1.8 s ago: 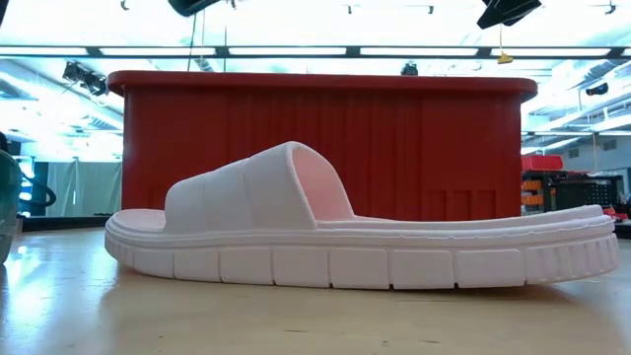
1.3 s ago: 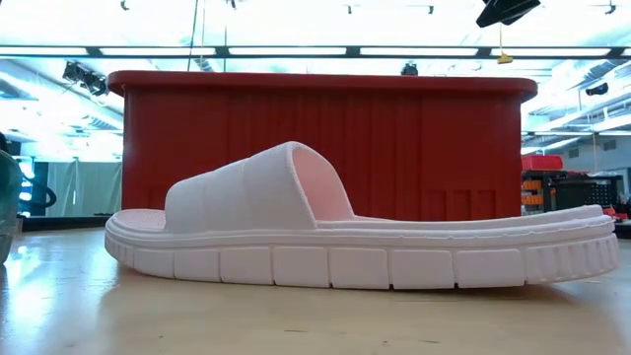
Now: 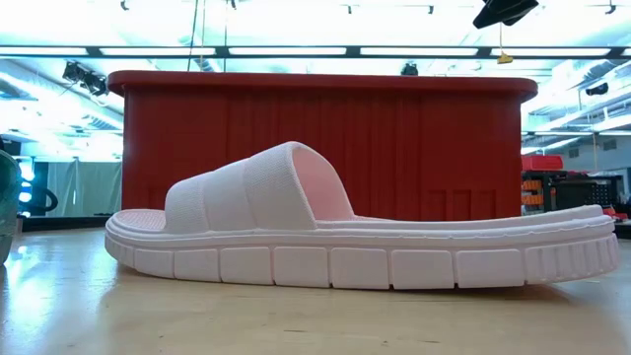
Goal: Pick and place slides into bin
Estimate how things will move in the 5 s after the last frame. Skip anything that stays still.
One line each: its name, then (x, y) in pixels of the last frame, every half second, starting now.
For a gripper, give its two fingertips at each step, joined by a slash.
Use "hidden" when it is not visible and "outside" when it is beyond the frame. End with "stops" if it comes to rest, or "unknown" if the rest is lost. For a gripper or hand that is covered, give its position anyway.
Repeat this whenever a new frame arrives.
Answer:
teal slide sandal: (6, 208) (6, 208) (6, 208) (6, 208) (6, 208) (6, 208) (6, 208) (11, 213) (203, 73) (283, 14) hidden
robot's left gripper: outside outside outside (57, 58)/(70, 27) (59, 74)/(74, 46) outside outside outside outside outside (251, 38)/(251, 37)
robot's right gripper: (490, 3)/(476, 19) outside/(474, 16) outside outside outside outside outside outside outside outside outside

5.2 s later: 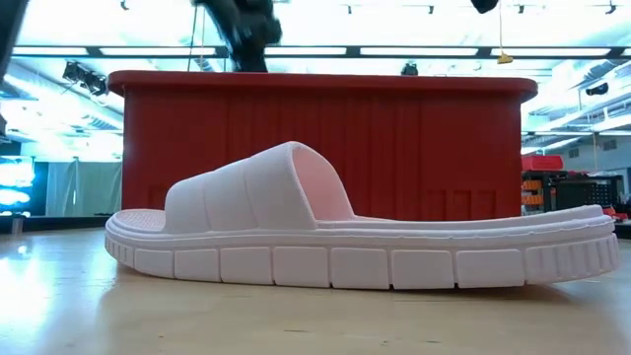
robot's left gripper: (270, 84)/(270, 83) (273, 163)/(274, 163) (280, 162)/(283, 161) (280, 151)/(283, 153) (284, 138)/(287, 141) (291, 75)/(296, 77) (265, 9)/(274, 5) (260, 9)/(267, 5) (260, 9)/(267, 5) (259, 9)/(267, 5) (255, 13)/(262, 9)
robot's right gripper: outside outside/(410, 17) (399, 27)/(402, 43) outside/(380, 7) (350, 44)/(358, 57) (327, 115)/(335, 124) (298, 146)/(308, 151) (298, 166)/(307, 168) (294, 160)/(303, 161) (298, 163)/(299, 163) (324, 181)/(324, 181)

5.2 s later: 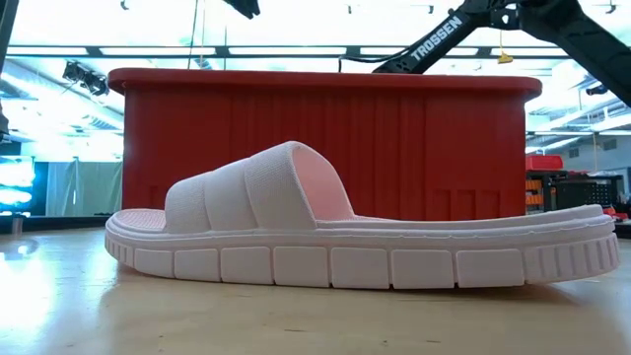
pink slide sandal: (350, 229) (350, 229) (350, 229) (350, 229) (350, 229) (350, 229) (349, 228) (345, 227) (341, 226) (377, 188) hidden
robot's left gripper: (251, 17)/(258, 13) (251, 17)/(257, 14) (251, 17)/(257, 13) (251, 17)/(257, 13) (258, 11)/(264, 5) outside (244, 4)/outside (156, 178)/(202, 145) (112, 111)/(148, 85) (151, 46)/(178, 17) outside
robot's right gripper: (328, 183)/(328, 183) (315, 186)/(315, 186) (340, 178)/(340, 178) (311, 196)/(311, 196) (326, 109)/(326, 109) outside outside (411, 51)/(372, 47) (335, 164)/(305, 141) (279, 185)/(273, 177) outside

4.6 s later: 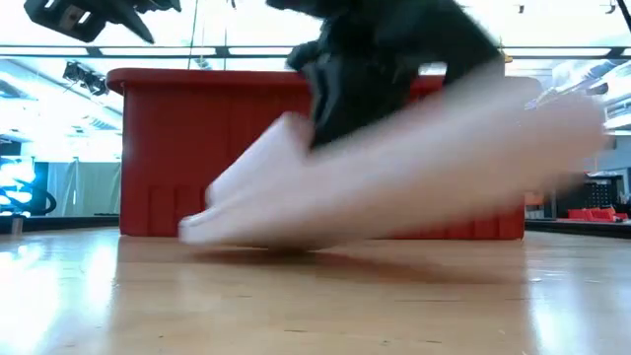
pink slide sandal: (396, 170) hidden (362, 33) hidden hidden hidden hidden hidden hidden hidden hidden
robot's left gripper: (151, 41)/(177, 12) outside outside outside outside outside outside outside outside outside outside
robot's right gripper: (305, 168)/(303, 166) outside (344, 14)/(344, 14) (333, 135)/(332, 134) (378, 151)/(377, 150) (406, 167)/(391, 164) (371, 93)/(359, 86) outside outside outside outside

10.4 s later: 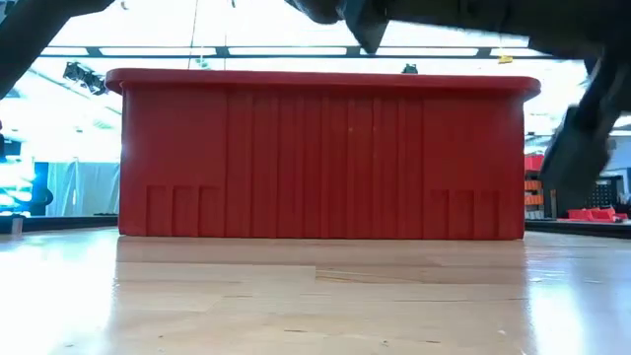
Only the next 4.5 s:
robot's left gripper: outside outside outside outside outside outside outside outside outside (138, 11)/outside
robot's right gripper: outside outside outside (330, 51)/(332, 53) (275, 113)/(277, 117) (273, 134)/(285, 153) outside/(360, 25) outside outside outside

